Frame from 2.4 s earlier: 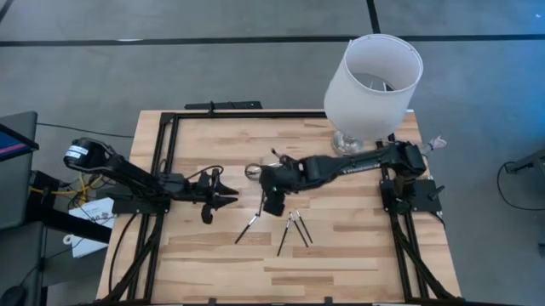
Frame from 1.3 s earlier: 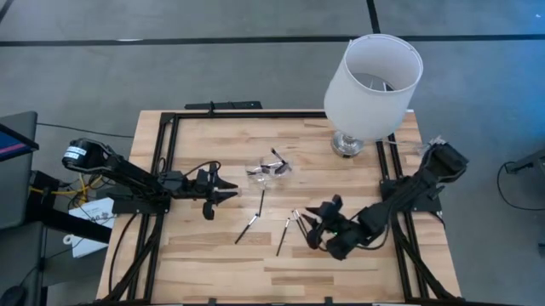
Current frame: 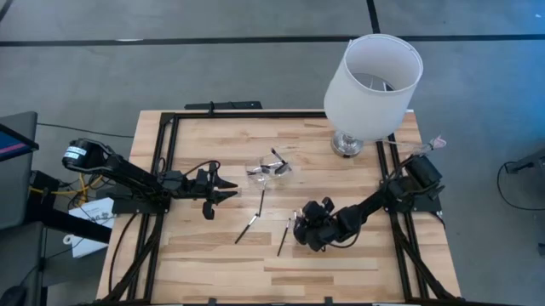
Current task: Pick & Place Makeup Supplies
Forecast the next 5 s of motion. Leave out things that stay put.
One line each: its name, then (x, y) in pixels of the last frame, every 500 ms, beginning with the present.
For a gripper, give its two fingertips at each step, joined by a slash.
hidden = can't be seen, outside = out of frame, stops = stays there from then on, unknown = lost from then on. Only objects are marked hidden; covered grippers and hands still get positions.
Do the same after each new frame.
small black and silver makeup brush: (304, 226) (304, 224) (305, 222) (305, 218) (305, 214) (294, 199) (276, 178) (261, 172) (258, 174) (253, 174) (253, 174)
robot's left gripper: (238, 187)/(238, 192) (238, 187)/(238, 192) (238, 187)/(238, 192) (238, 187)/(238, 193) (238, 187)/(238, 193) (238, 187)/(238, 192) (239, 185)/(238, 191) (242, 168)/(243, 174) stops
robot's right gripper: (296, 218)/(302, 212) (299, 214)/(302, 212) (299, 213)/(302, 210) (301, 213)/(304, 209) (302, 212)/(302, 211) (290, 168)/(290, 168) (260, 162)/(261, 161) (249, 169)/(249, 169) (247, 173)/(247, 172) (241, 174)/(241, 174) (240, 176)/(240, 175)

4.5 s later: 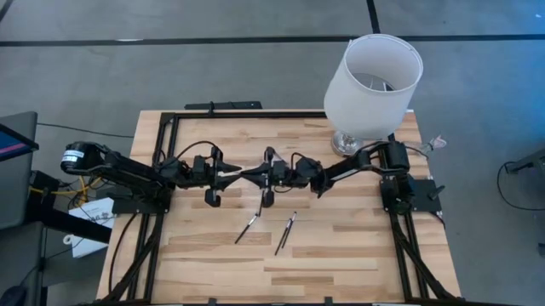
small black and silver makeup brush: (253, 174) (253, 174) (254, 172) (256, 167) (260, 165) (261, 166) stops
robot's left gripper: (242, 169)/(242, 175) (242, 171)/(242, 174) (242, 168)/(242, 168) (244, 160)/(244, 161) (254, 156)/(254, 157) (257, 156)/(257, 157) (255, 150)/(256, 154) (242, 160)/(242, 165) (246, 202)/(244, 207) (246, 212)/(247, 216) (253, 213)/(254, 217)
robot's right gripper: (241, 174)/(241, 174) (240, 176)/(240, 175) (239, 176)/(240, 170) (262, 179)/(265, 168) (264, 185)/(266, 175) (263, 176)/(266, 167) (262, 187)/(265, 178) (266, 232)/(266, 223) (264, 226)/(264, 216) (258, 212)/(258, 202) (245, 193)/(245, 182)

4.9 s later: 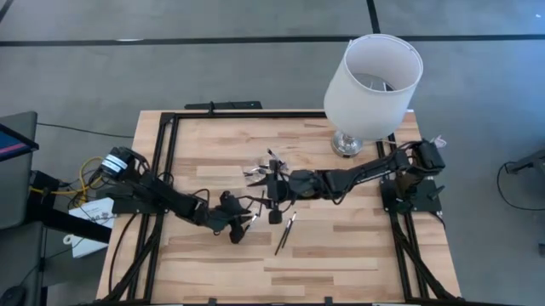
black and silver makeup brush: (247, 229) (247, 229) (248, 224) (247, 221) (252, 203) (257, 184) (261, 166) (261, 168) (254, 169) stops
robot's left gripper: (251, 213)/(252, 217) (253, 216)/(254, 220) (254, 215)/(255, 217) (255, 217)/(256, 217) (248, 191)/(248, 191) (254, 169)/(254, 170) (265, 162)/(265, 162) (267, 166)/(267, 166) (260, 165)/(260, 166) (261, 164)/(261, 165) (257, 159)/(257, 163)
robot's right gripper: (247, 197)/(247, 186) (244, 187)/(245, 178) (246, 192)/(246, 183) (248, 202)/(248, 193) (265, 200)/(266, 192) (274, 178)/(277, 171) (275, 173)/(278, 166) (276, 172)/(280, 166) (276, 180)/(279, 173) stops

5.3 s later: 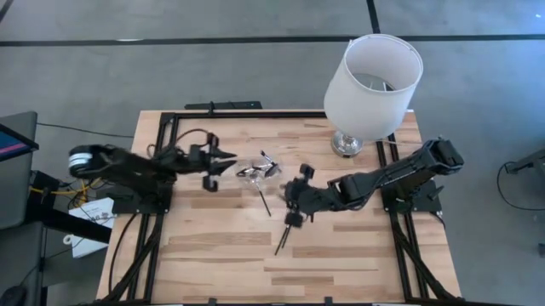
thin black makeup brush: (264, 201) hidden hidden hidden hidden hidden (301, 144) hidden hidden hidden hidden
robot's left gripper: (237, 157)/(237, 161) (226, 165)/(225, 169) (229, 166)/(228, 170) stops
robot's right gripper: (277, 196)/(279, 188) (271, 220)/(273, 210) (258, 197)/(265, 189) (255, 194)/(260, 189) (252, 192)/(253, 192) (272, 162)/(272, 161) (268, 148)/(268, 148) (259, 144)/(259, 144) (289, 139)/(293, 135) (298, 147)/(305, 147) (300, 150)/(306, 150)

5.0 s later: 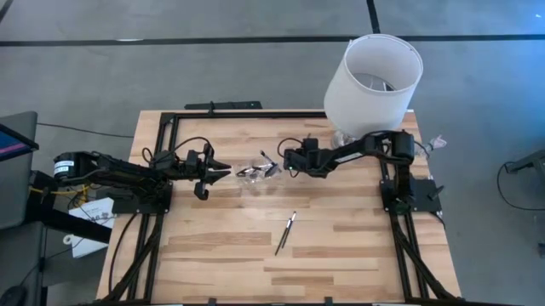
thin black makeup brush: hidden hidden hidden hidden (286, 170) hidden hidden hidden hidden (272, 170) (267, 171)
robot's left gripper: (232, 168)/(231, 172) (232, 168)/(231, 172) (232, 168)/(231, 172) (232, 182)/(231, 185) (226, 208)/(224, 212) (228, 210)/(225, 214) (230, 207)/(228, 211) stops
robot's right gripper: (300, 150)/(306, 150) (303, 144)/(309, 145) (303, 145)/(304, 145) (296, 155)/(296, 155) (290, 167)/(290, 167) (282, 174)/(282, 174) (284, 171)/(284, 171) (278, 170)/(278, 170) (276, 174)/(276, 174) (272, 171)/(275, 168) (276, 169)/(281, 167)

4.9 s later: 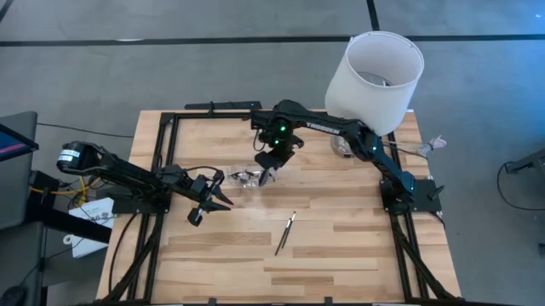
robot's left gripper: (233, 205)/(231, 209) (233, 205)/(231, 209) (233, 205)/(231, 209) (231, 201)/(229, 205) (255, 171)/(255, 175) (263, 196)/(264, 200) (250, 181)/(251, 182) (261, 203)/(261, 203) (269, 205)/(270, 209) (270, 194)/(272, 199) (271, 183)/(273, 188)
robot's right gripper: (275, 171)/(279, 168) (286, 172)/(288, 166) (300, 225)/(297, 219) (298, 227)/(296, 222) (294, 208)/(293, 203) (285, 199)/(284, 195) (280, 209)/(279, 205) (292, 227)/(287, 216) (307, 232)/(301, 223) (310, 228)/(303, 220) (296, 225)/(290, 218)

